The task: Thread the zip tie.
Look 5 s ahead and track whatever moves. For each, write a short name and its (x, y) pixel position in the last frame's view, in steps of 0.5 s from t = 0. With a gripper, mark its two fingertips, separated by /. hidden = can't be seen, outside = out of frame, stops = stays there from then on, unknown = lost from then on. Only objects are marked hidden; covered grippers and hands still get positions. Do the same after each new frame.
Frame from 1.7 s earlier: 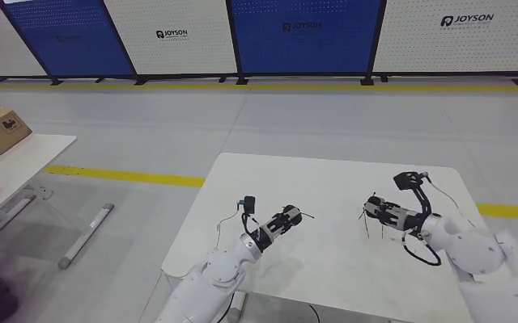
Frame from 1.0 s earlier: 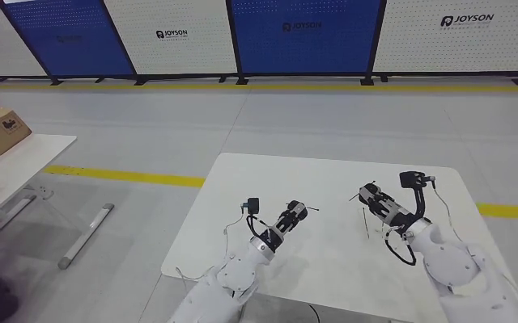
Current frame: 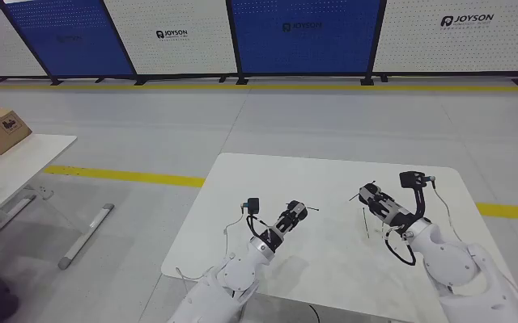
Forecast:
black zip tie: (363, 191) (354, 193) (351, 194) (346, 199) (343, 203) (343, 206) (341, 206) (338, 205) (337, 205) (334, 205) (329, 206)
robot's right gripper: (359, 189)/(359, 189) (349, 191)/(349, 191) (347, 192)/(347, 192) (339, 199)/(339, 200) (344, 199)/(344, 199) (339, 203)/(339, 203) (340, 202)/(340, 202) (335, 202)/(335, 202) (335, 202)/(335, 202) (332, 202)/(332, 202) (326, 204)/(326, 204)

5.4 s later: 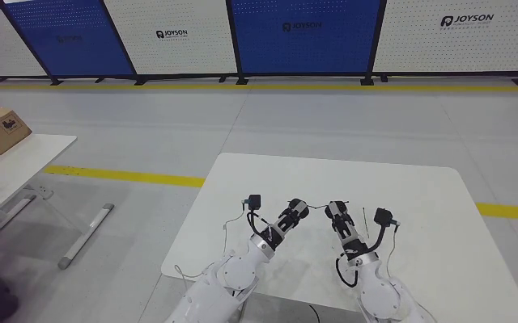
black zip tie: (332, 205) (328, 206) (325, 205) (330, 204) (341, 205) (341, 206) (343, 209) (340, 209) (335, 206) (339, 207) (334, 208)
robot's right gripper: (329, 201)/(329, 202) (326, 203)/(326, 203) (321, 202)/(321, 203) (325, 199)/(325, 199) (338, 202)/(338, 202) (338, 202)/(338, 202) (342, 206)/(342, 206) (341, 207)/(341, 207) (334, 203)/(334, 203) stops

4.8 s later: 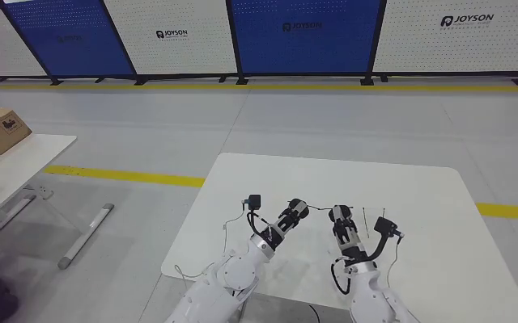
black zip tie: (336, 208) (330, 208) (325, 206) (327, 206) (328, 207) (329, 208) (330, 209) (330, 210) (332, 211) (332, 212) (327, 211)
robot's right gripper: (334, 205)/(334, 205) (329, 205)/(329, 205) (322, 203)/(323, 203) (326, 203)/(326, 203) (327, 205)/(327, 205) (326, 204)/(327, 205) (323, 203)/(323, 203) (319, 202)/(326, 206) (321, 205)/(327, 208) (323, 206)/(323, 206) (320, 205)/(320, 205)

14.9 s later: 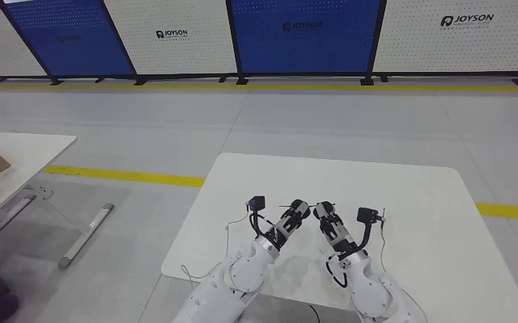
robot's right gripper: (316, 203)/(316, 203) (315, 208)/(332, 208) (321, 204)/(335, 205) (316, 207)/(335, 207) (315, 207)/(334, 205) (316, 204)/(333, 203) (320, 201)/(331, 201) (326, 202)/(326, 202) (323, 203)/(326, 203) stops

